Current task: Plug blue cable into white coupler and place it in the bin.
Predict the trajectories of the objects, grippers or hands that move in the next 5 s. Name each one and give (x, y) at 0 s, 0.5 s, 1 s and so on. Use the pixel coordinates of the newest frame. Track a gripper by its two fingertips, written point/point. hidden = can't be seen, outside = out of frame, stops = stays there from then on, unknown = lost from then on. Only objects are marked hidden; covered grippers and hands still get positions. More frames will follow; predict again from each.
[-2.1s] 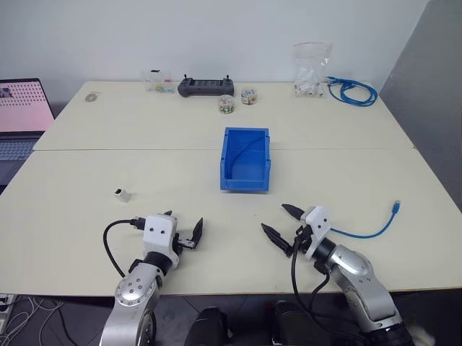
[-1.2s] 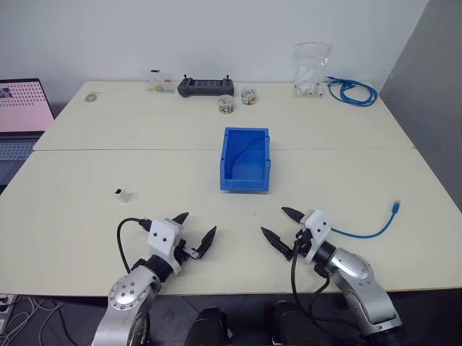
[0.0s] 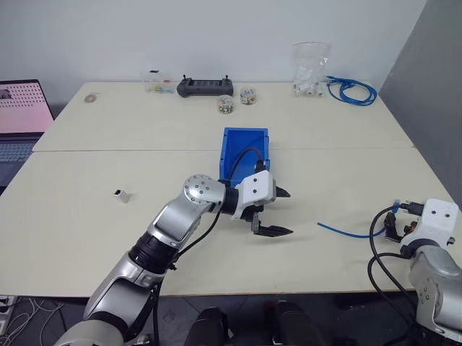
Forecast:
short blue cable: (365, 231) (365, 231) (367, 230) (365, 233) (283, 235) (254, 238) (254, 237) (251, 236) (251, 237) (263, 227) (313, 174)
left gripper: (291, 196)/(294, 231) (297, 190)/(300, 226) (290, 192)/(293, 229) (248, 209)/(252, 243) (184, 233)/(194, 265) (176, 225)/(188, 255) (189, 215)/(199, 246) (200, 219)/(207, 246) (206, 227)/(207, 239) (213, 224)/(214, 229) (246, 197)/(248, 201)
right gripper: (388, 214)/(414, 216) (376, 219)/(401, 223) (384, 216)/(389, 216) (351, 207)/(353, 204) (249, 222)/(250, 219) (221, 231)/(222, 223) (236, 230)/(237, 204) (259, 245)/(264, 218) (261, 243)/(268, 217) (266, 237)/(272, 210) (263, 233)/(270, 206)

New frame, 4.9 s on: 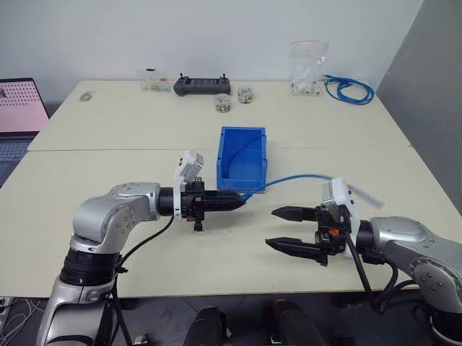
short blue cable: (309, 181) (329, 146) (329, 142) (329, 143) (329, 147) (301, 164) (298, 161) stops
left gripper: (244, 197)/(246, 202) (253, 194)/(255, 197) (253, 194)/(255, 198) (253, 196)/(256, 202) (253, 195)/(256, 205) (236, 217)/(238, 241) (139, 195)/(174, 198) (118, 200)/(143, 190) (119, 200)/(136, 190) (122, 197)/(132, 191) (123, 197)/(134, 192)
right gripper: (265, 241)/(271, 212) (256, 203)/(264, 185) (248, 196)/(253, 183) (248, 193)/(250, 189) (247, 196)/(248, 192) (253, 197)/(255, 193) (254, 191)/(256, 187) (250, 189)/(252, 185) (251, 190)/(253, 186) stops

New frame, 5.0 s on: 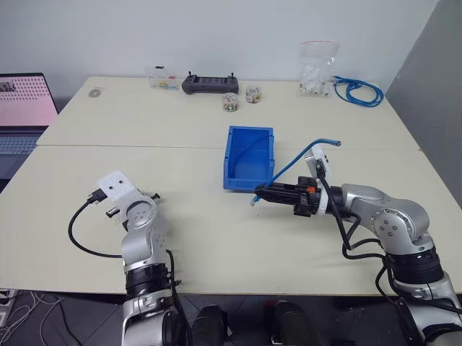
short blue cable: (296, 159) (292, 181) (289, 204) (277, 221) (259, 240) (259, 244) (256, 250) (260, 252) (260, 252) (259, 251) (266, 181)
white coupler: hidden hidden hidden (242, 237) (240, 237) (238, 237) (238, 237) (238, 239) (238, 241) (238, 242) (246, 200)
left gripper: (123, 197)/(134, 192) (169, 211)/(176, 212) (216, 224)/(218, 233) (244, 231)/(244, 245) (243, 232)/(243, 246) (240, 232)/(240, 246) (240, 232)/(240, 247) (240, 234)/(240, 248) (240, 236)/(240, 251) (238, 236)/(240, 251) (210, 205)/(220, 227)
right gripper: (254, 191)/(256, 187) (254, 203)/(255, 199) (253, 215)/(254, 210) (246, 224)/(248, 218) (237, 229)/(238, 223) (237, 230)/(238, 224) (235, 232)/(236, 226) (234, 234)/(235, 228) (235, 237)/(236, 231) (235, 237)/(236, 231) (246, 187)/(247, 182)

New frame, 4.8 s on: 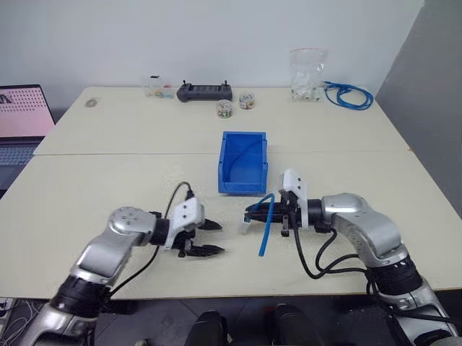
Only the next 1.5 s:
short blue cable: (265, 215) (269, 130) (228, 144) (212, 148)
white coupler: (245, 227) (247, 159) (252, 163) (255, 166)
left gripper: (222, 228)/(224, 250) (191, 170)/(214, 193) (205, 170)/(226, 195) (212, 169)/(232, 194)
right gripper: (244, 215)/(245, 209) (249, 146)/(250, 141) (229, 130)/(239, 115) (220, 120)/(235, 102)

